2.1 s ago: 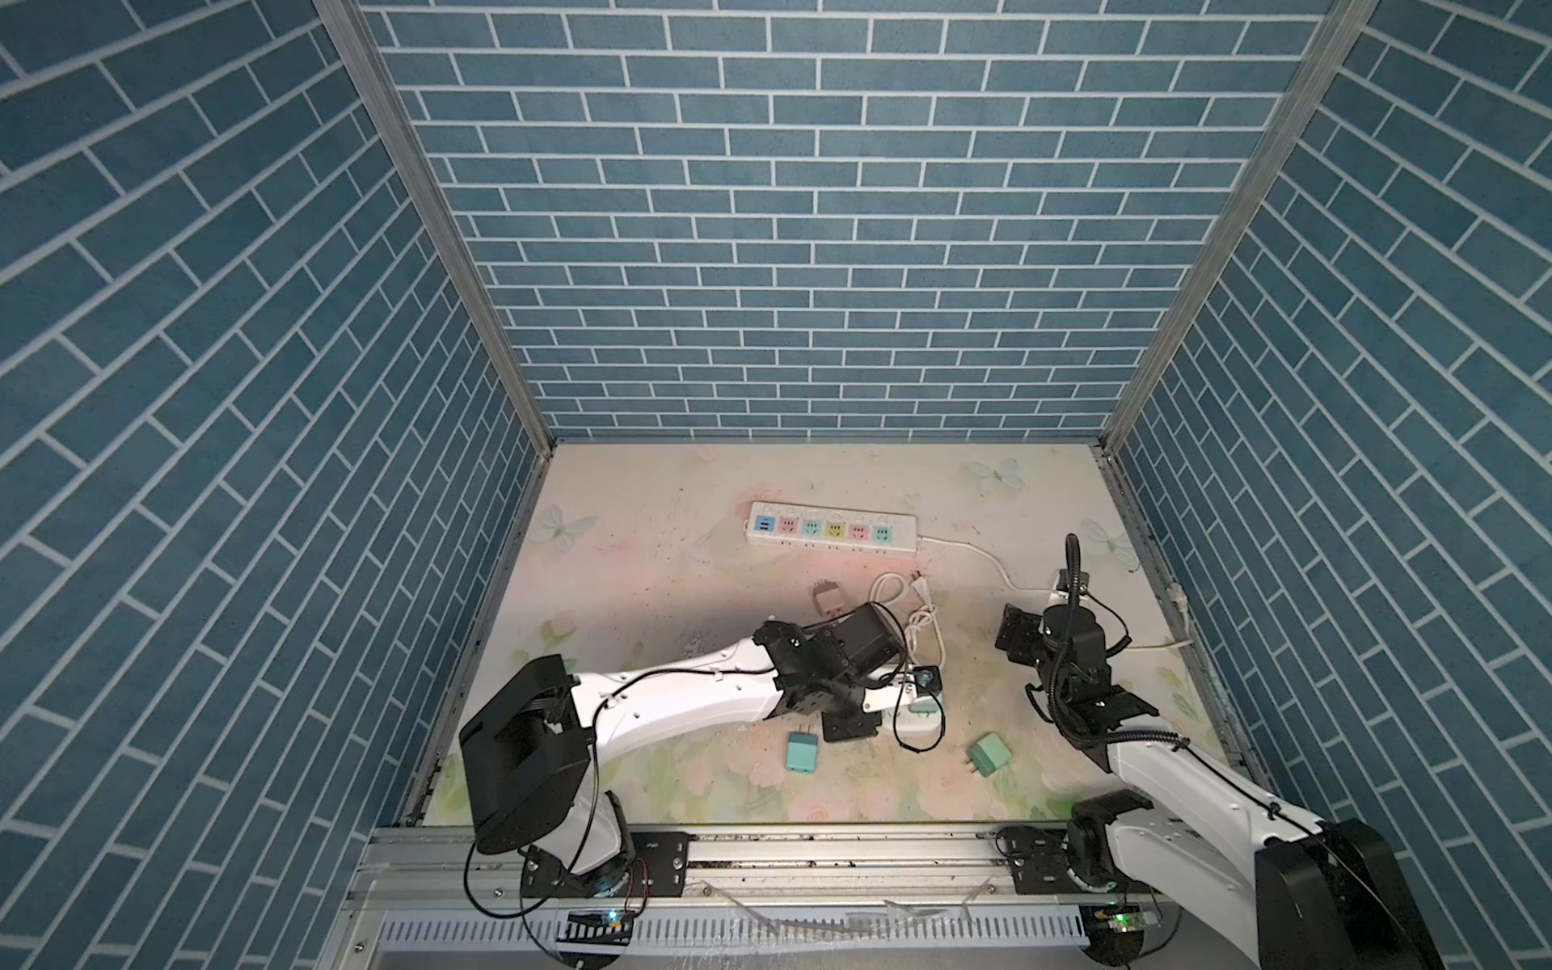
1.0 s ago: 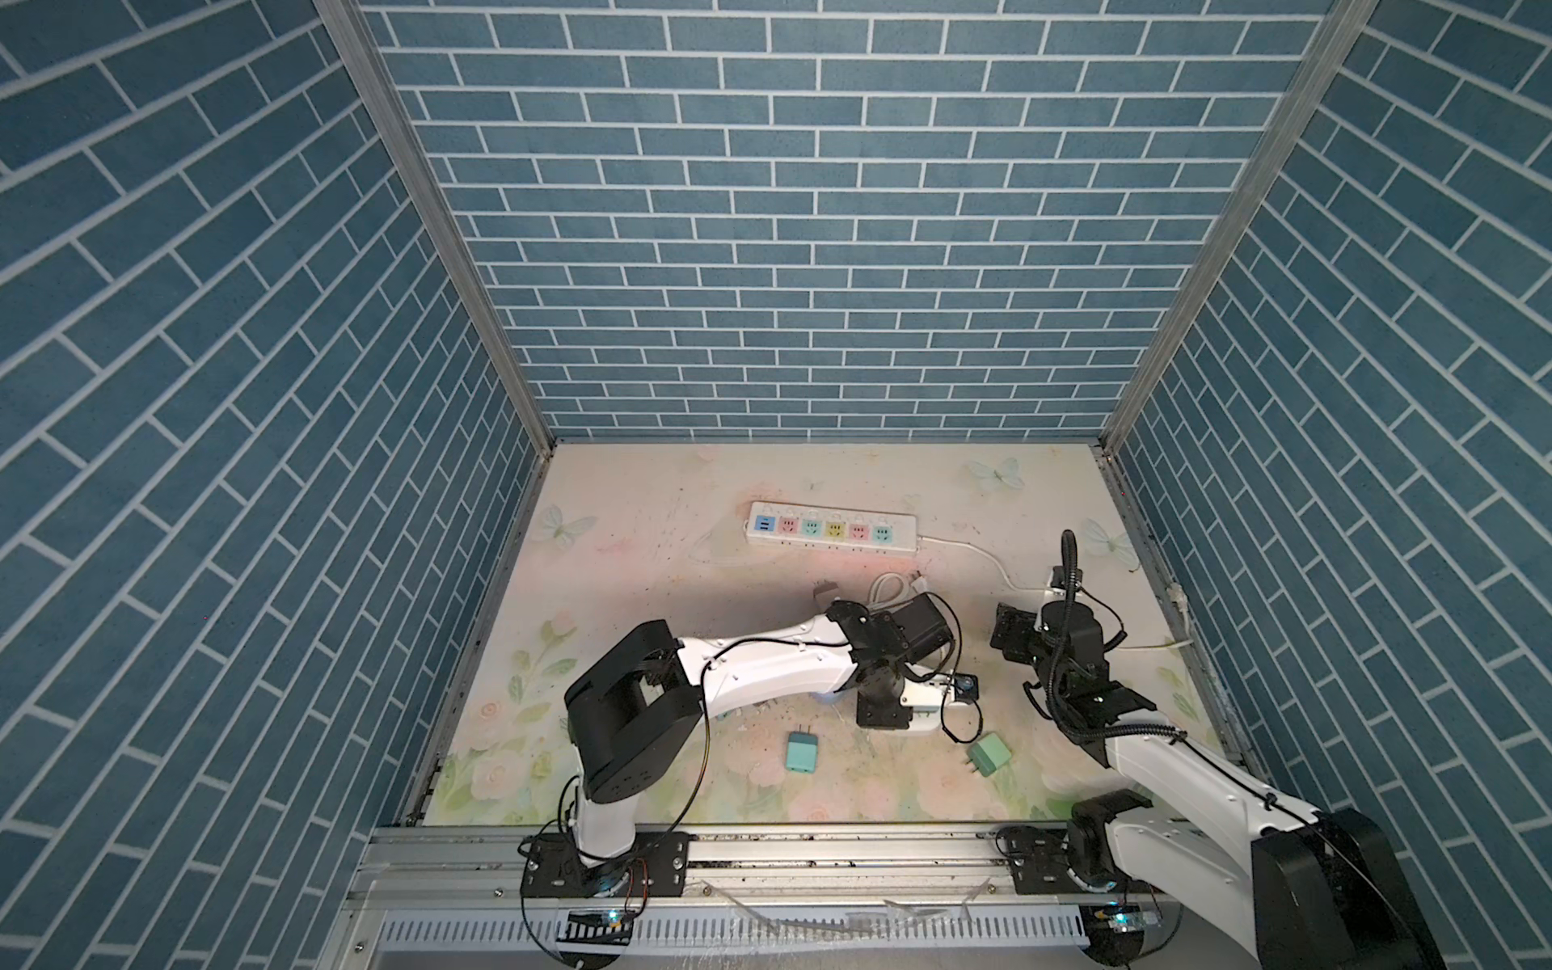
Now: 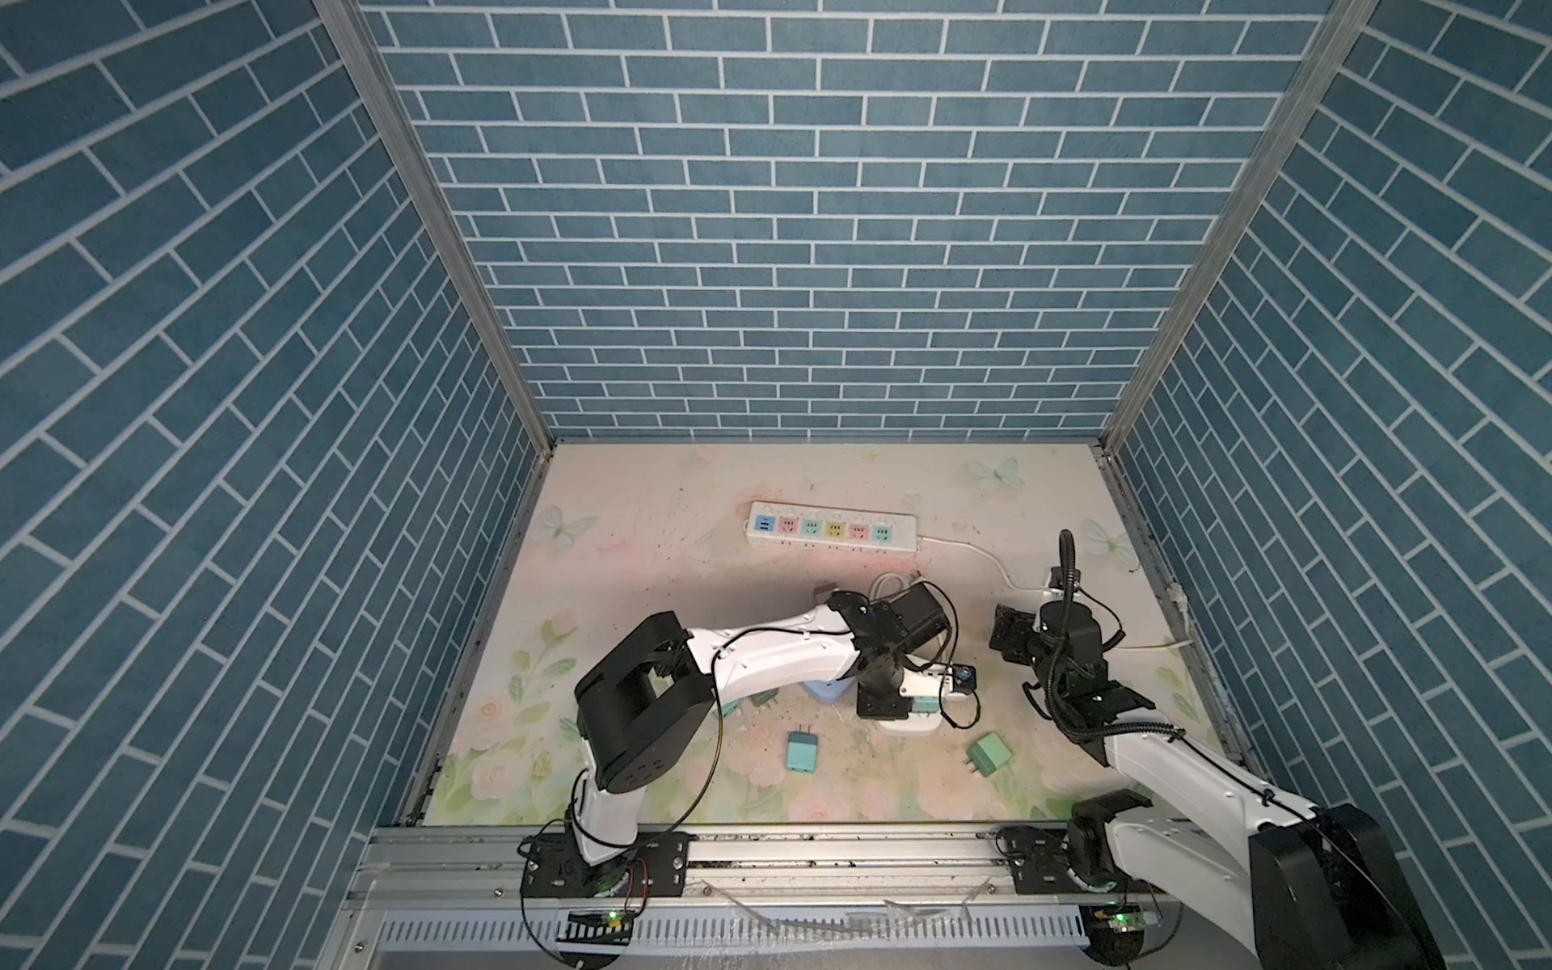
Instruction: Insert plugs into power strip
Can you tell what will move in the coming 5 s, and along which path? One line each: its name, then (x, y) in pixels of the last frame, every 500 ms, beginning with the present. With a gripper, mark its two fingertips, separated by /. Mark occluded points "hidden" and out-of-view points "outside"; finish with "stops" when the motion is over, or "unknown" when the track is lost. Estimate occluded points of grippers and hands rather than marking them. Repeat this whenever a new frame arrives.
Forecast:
teal plug: (924, 703) (928, 701) (929, 701) (952, 686) stops
robot's left gripper: (898, 690)/(897, 709) (898, 691)/(898, 710) (898, 692)/(899, 711) (921, 680)/(923, 698) (929, 651)/(938, 714) (788, 544)/(839, 599) (650, 627)/(716, 646) (613, 645)/(682, 642) stops
robot's right gripper: (999, 608)/(1051, 620) (999, 608)/(1051, 620) (998, 610)/(1050, 621) (1000, 605)/(1051, 616) (1003, 605)/(1054, 617) (994, 586)/(1025, 592) (903, 580)/(930, 575) (843, 614)/(868, 605) (817, 627)/(841, 616) (807, 625)/(830, 614) (796, 629)/(824, 615)

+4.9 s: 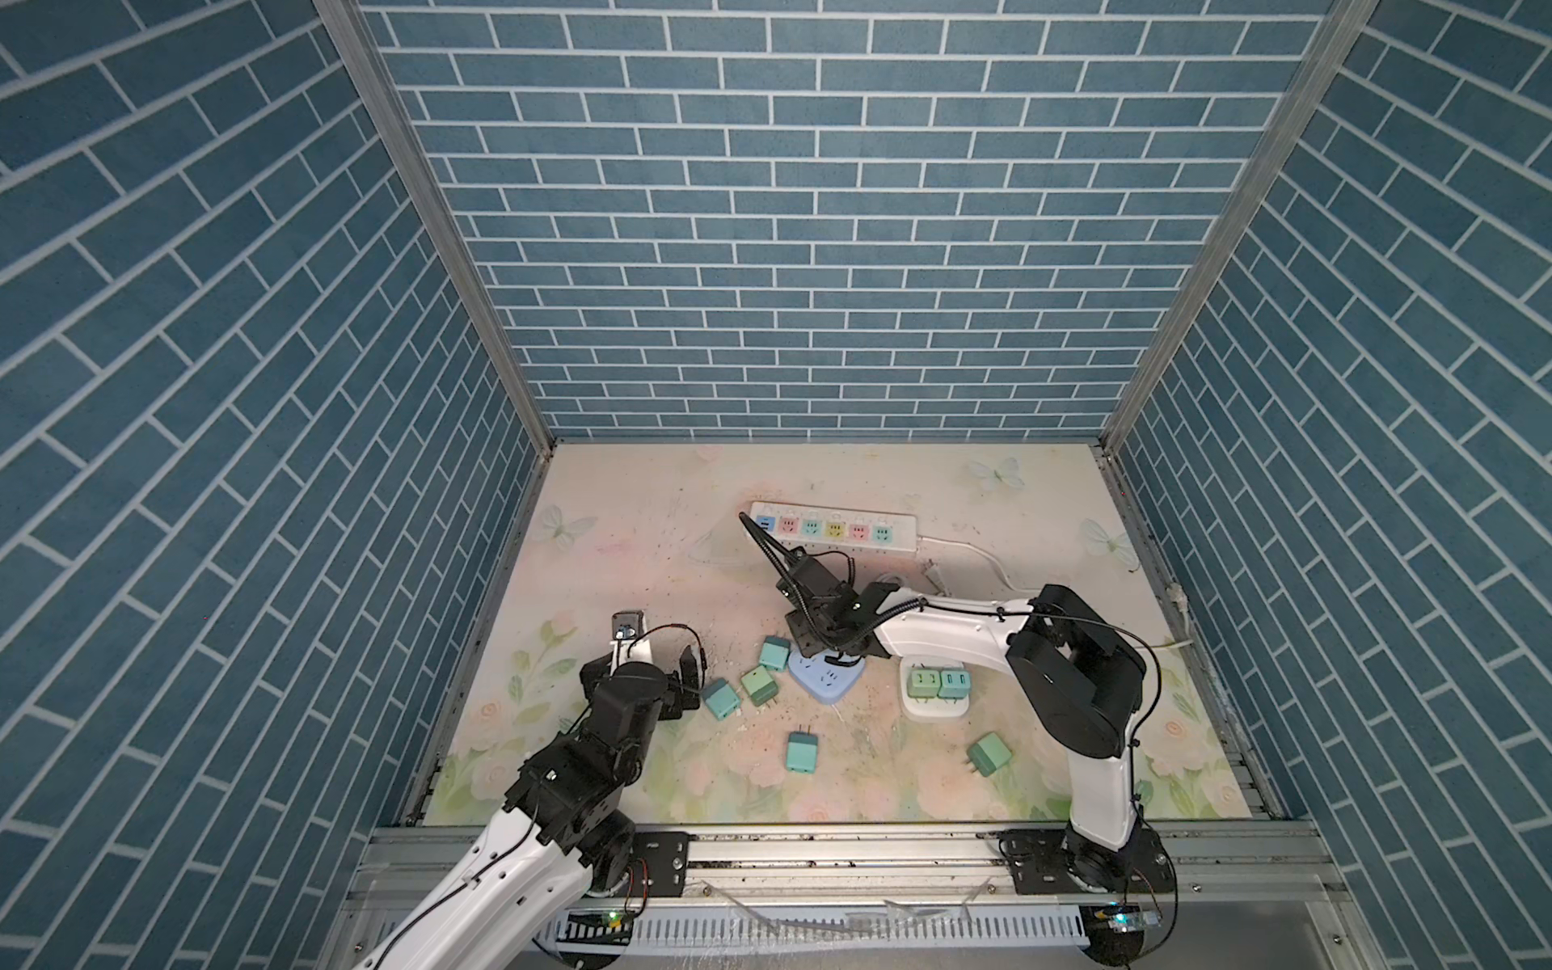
blue square power strip: (824, 667) (830, 689) (840, 717) hidden (849, 725) (849, 725) (849, 725) (849, 725) hidden hidden hidden
teal plug: (800, 752) (800, 752) (797, 759) (795, 764) (795, 764) hidden hidden hidden (761, 725) hidden (766, 723)
robot's left gripper: (621, 653)/(689, 650) (621, 653)/(689, 650) (621, 653)/(689, 650) (623, 653)/(691, 650) (617, 651)/(685, 646) (596, 660)/(665, 648) stops
robot's right gripper: (795, 627)/(823, 613) (795, 646)/(822, 632) (792, 700)/(818, 674) (793, 704)/(820, 673) (816, 773)/(836, 733) (816, 779)/(836, 735) (801, 772)/(823, 724) (787, 755)/(811, 708) (773, 749)/(798, 703) (763, 735)/(786, 696) (761, 740)/(781, 709)

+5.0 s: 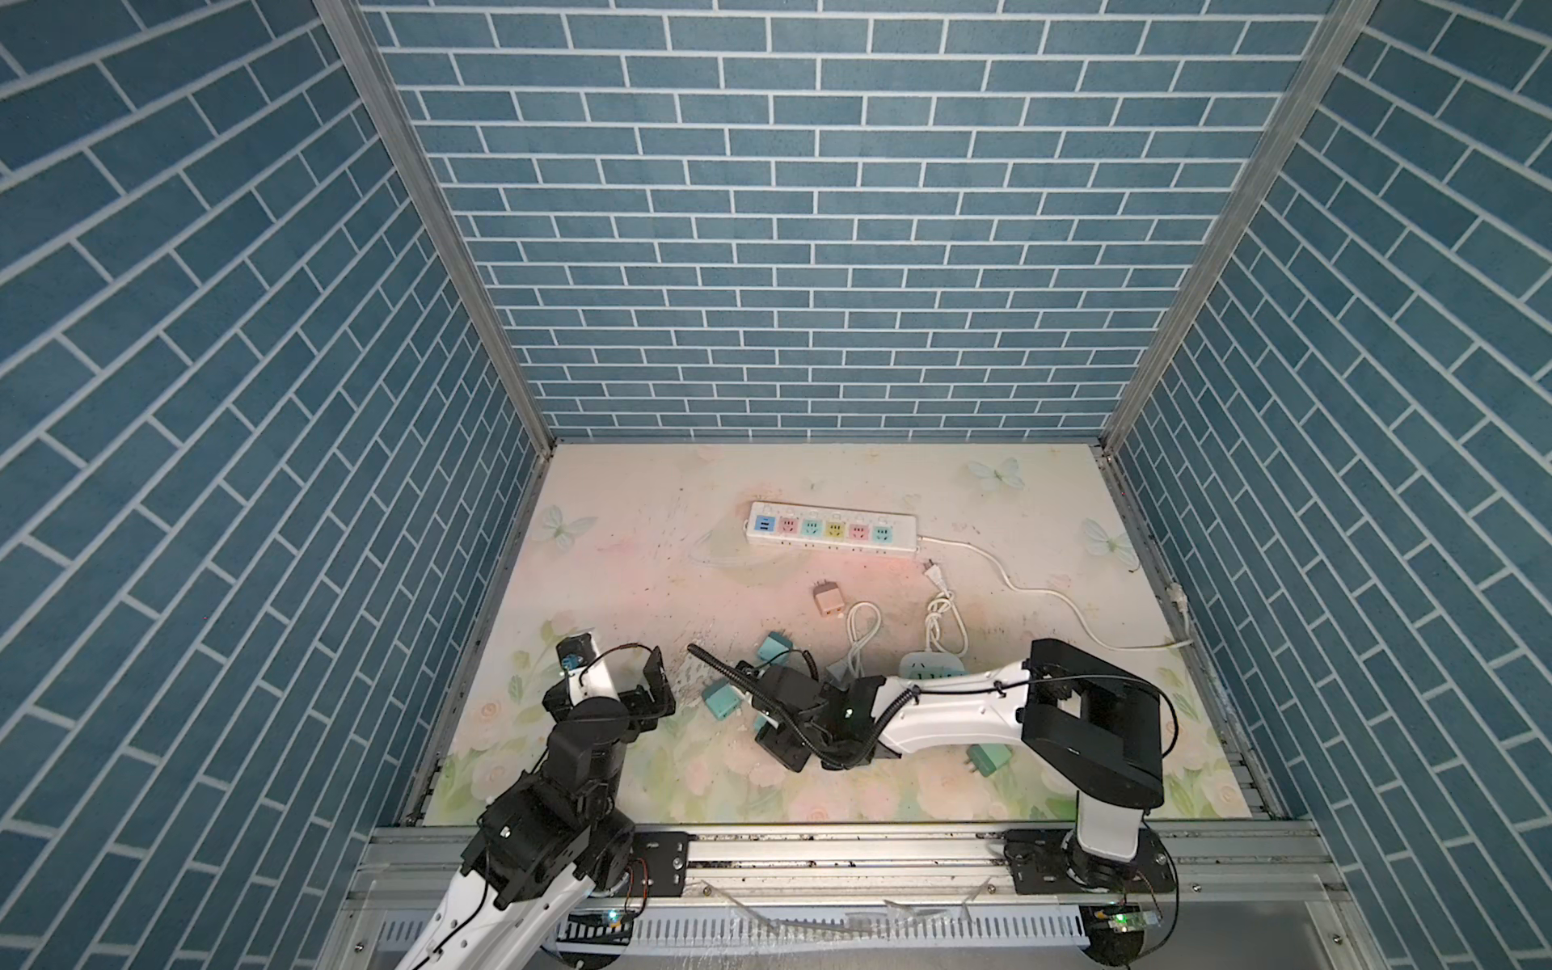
teal plug: (766, 723) (766, 723) (787, 707) (832, 664) (861, 612) (868, 614) (863, 629) (844, 643) (843, 648) (844, 647) (822, 646)
robot's left gripper: (589, 666)/(658, 651) (589, 666)/(658, 651) (588, 666)/(657, 651) (616, 653)/(678, 646) (698, 615)/(745, 622) (754, 618)/(797, 642) (785, 625)/(823, 654) (805, 628)/(841, 660) (821, 634)/(857, 663) (842, 645)/(858, 658) (815, 620)/(831, 634)
robot's right gripper: (761, 740)/(781, 709) (761, 740)/(776, 717) (779, 735)/(795, 711) (825, 681)/(843, 658) (857, 612)/(880, 589) (857, 613)/(877, 589) (855, 640)/(872, 613) (836, 658)/(850, 629) (833, 670)/(845, 639) (832, 670)/(845, 639) (855, 650)/(888, 596)

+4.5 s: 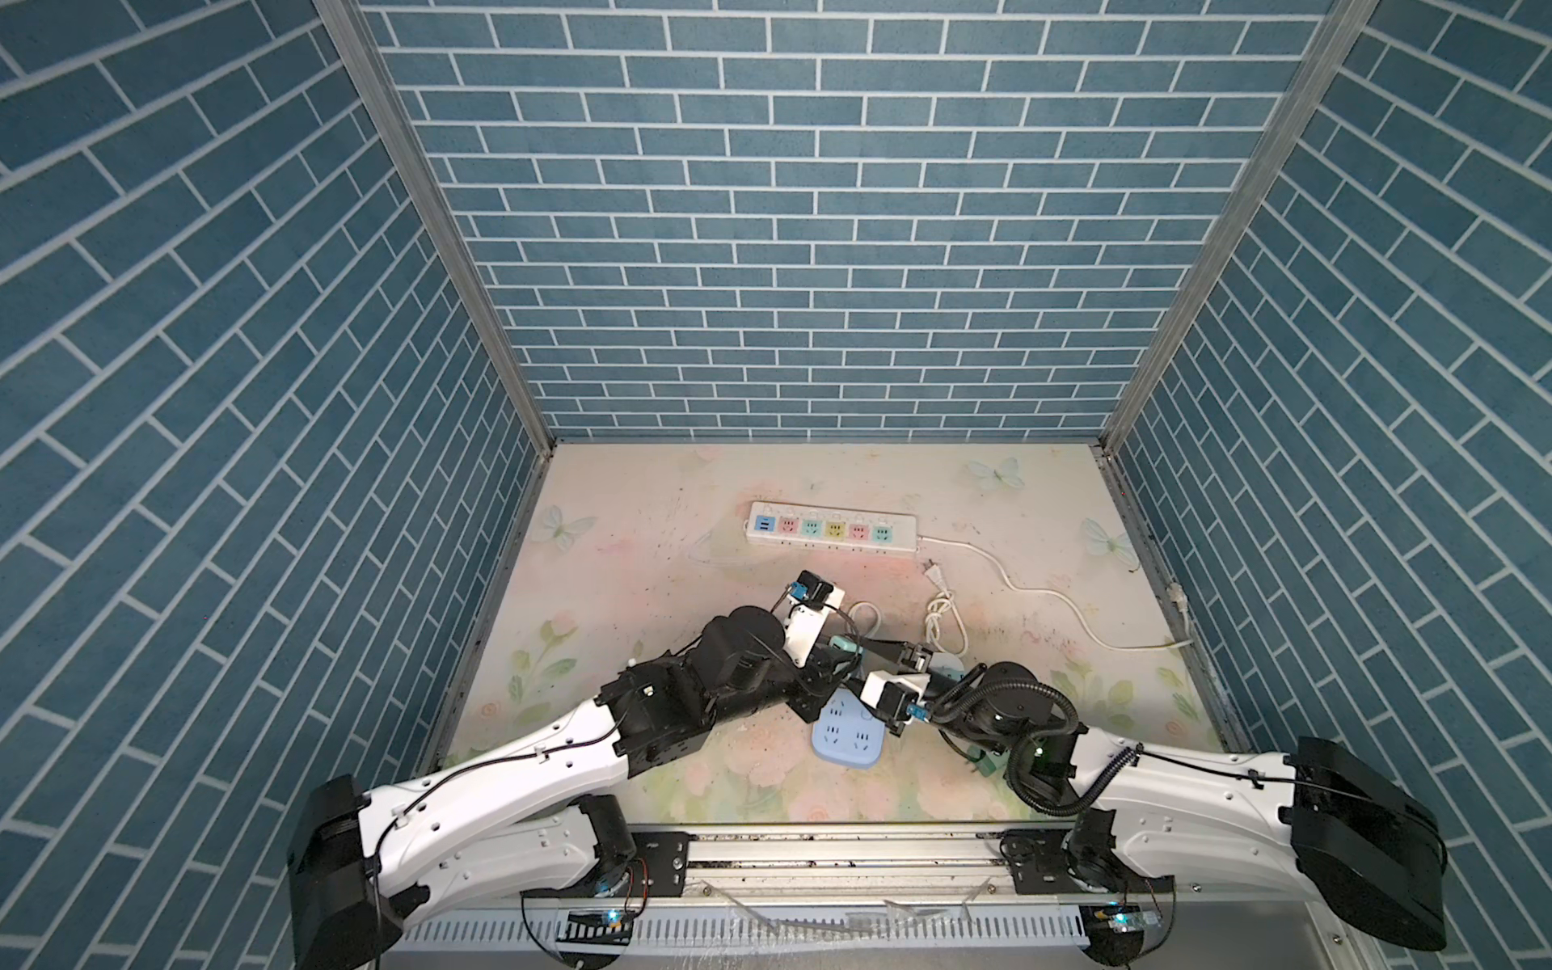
teal plug: (844, 647) (822, 646) (800, 645) hidden hidden hidden hidden hidden hidden hidden (880, 720)
robot's left gripper: (842, 645)/(858, 658) (815, 620)/(831, 634) (794, 640)/(808, 656) (846, 686)/(851, 707) (879, 709)/(878, 731) (876, 720)/(872, 741) (875, 724)/(871, 744) (874, 728)/(870, 748) (872, 721)/(870, 742) (879, 712)/(877, 732) (872, 676)/(872, 743)
robot's right gripper: (832, 670)/(845, 639) (855, 650)/(888, 596) (926, 589)/(960, 562) (943, 586)/(985, 565) (958, 566)/(1030, 549) (1016, 594)/(1080, 606) stops

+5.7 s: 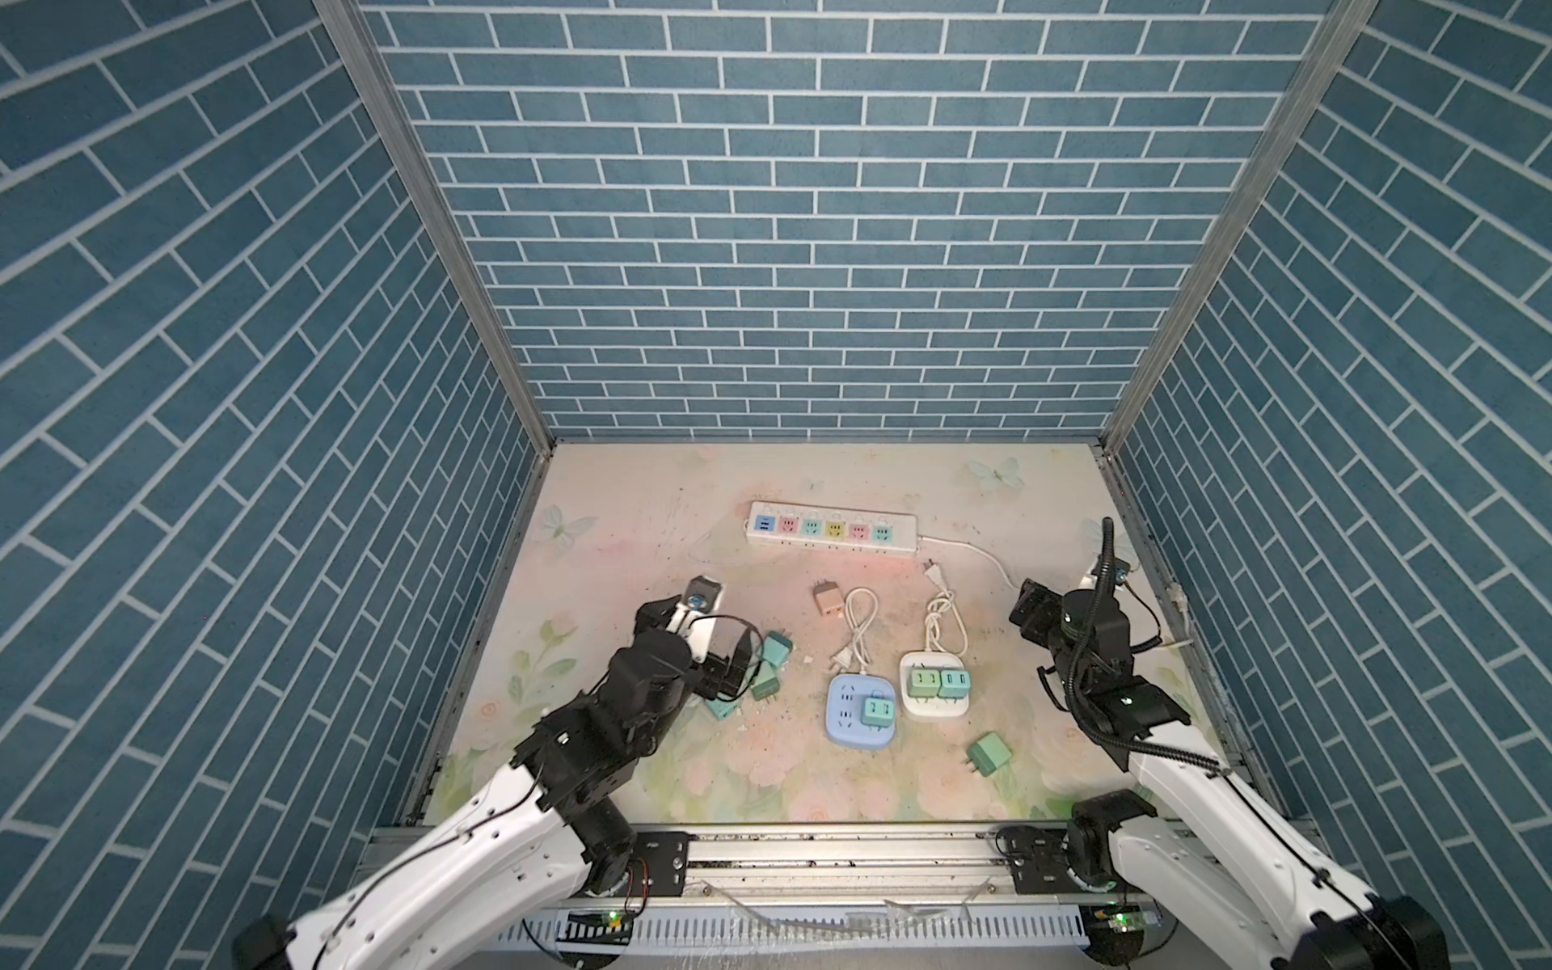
green plug: (987, 754) (987, 754) (987, 754) hidden hidden hidden hidden hidden hidden hidden (909, 621)
robot's left gripper: (685, 600)/(750, 630) (637, 650)/(705, 652) (631, 647)/(699, 645) (635, 649)/(703, 649) (636, 649)/(704, 649) (637, 649)/(705, 649) (638, 650)/(705, 650) (638, 650)/(706, 650) (639, 650)/(706, 650) (637, 651)/(704, 651) (624, 657)/(693, 653)
robot's right gripper: (1027, 583)/(1076, 608) (983, 681)/(1035, 714) (961, 711)/(1024, 731) (964, 748)/(1027, 769) (945, 750)/(1002, 769) (944, 748)/(996, 763) (950, 744)/(989, 754) (949, 745)/(986, 755) (950, 747)/(979, 754) (935, 704)/(961, 707) (890, 627)/(916, 618)

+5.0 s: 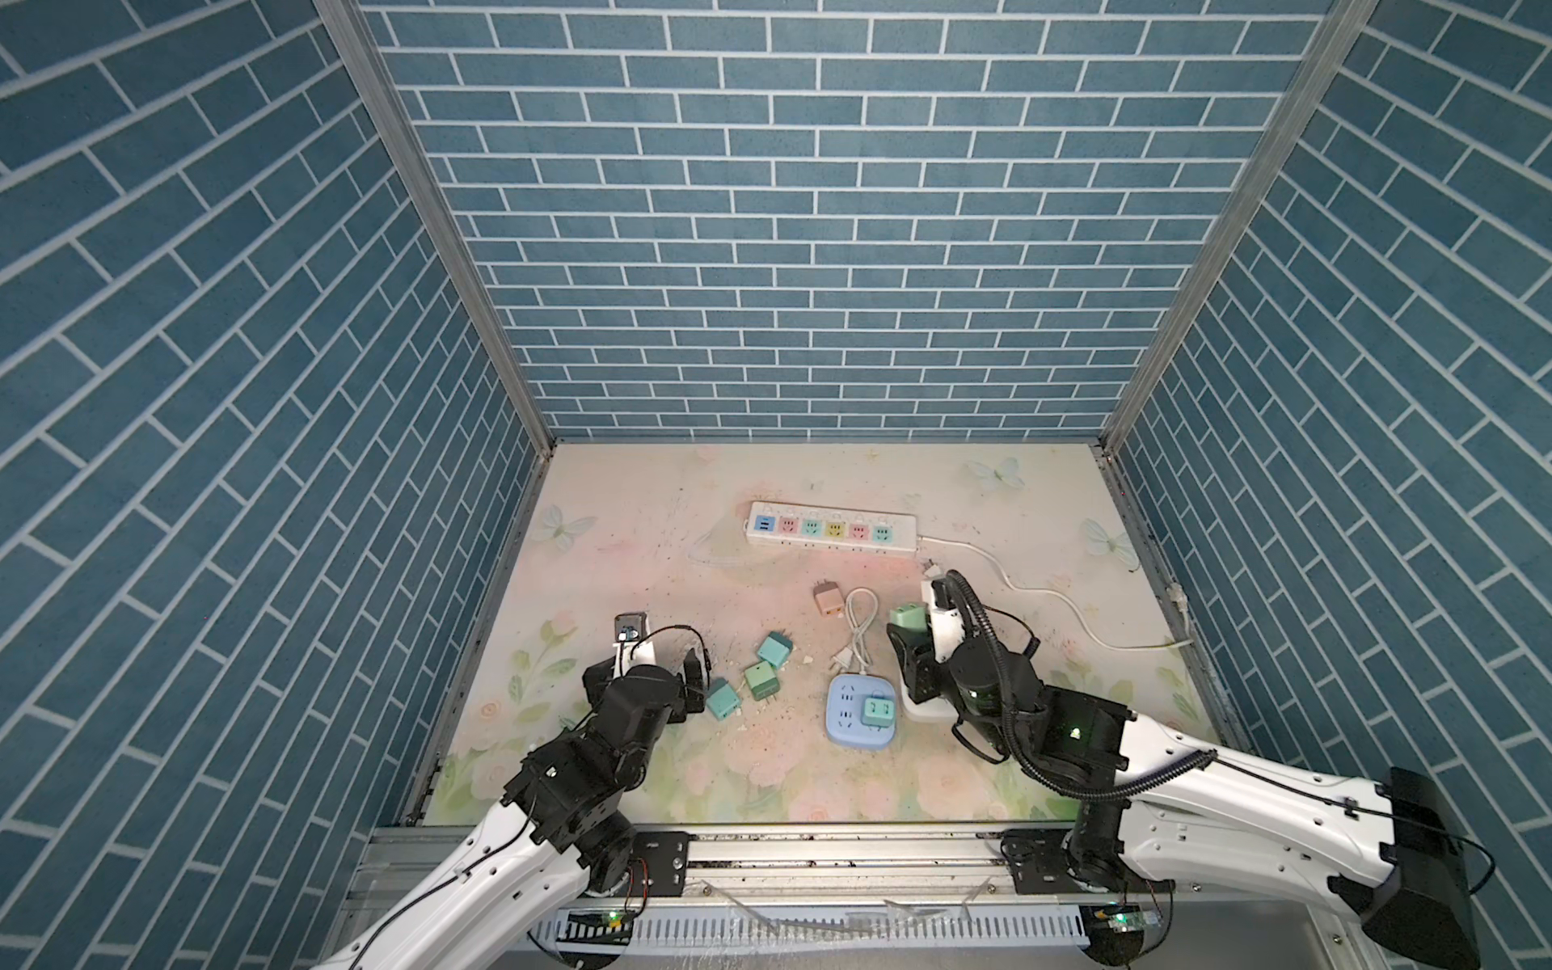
green plug: (909, 621) (880, 599) (878, 640) (862, 662) (839, 679) (829, 677) (827, 672) (803, 647) hidden hidden hidden
robot's left gripper: (624, 657)/(693, 653) (645, 646)/(712, 651) (718, 627)/(765, 647) (771, 664)/(811, 698) (792, 659)/(835, 694) (807, 661)/(841, 689) (832, 665)/(847, 677) (800, 642)/(816, 656) (763, 650)/(776, 668) (786, 692)/(793, 713) (820, 716)/(821, 738)
robot's right gripper: (890, 627)/(916, 618) (867, 609)/(890, 589) (870, 651)/(887, 627) (855, 675)/(867, 648) (827, 691)/(837, 663) (818, 694)/(828, 665) (816, 688)/(827, 660) (831, 686)/(863, 631) (899, 608)/(965, 573) (1014, 563)/(1086, 574) (1040, 589)/(1101, 613)

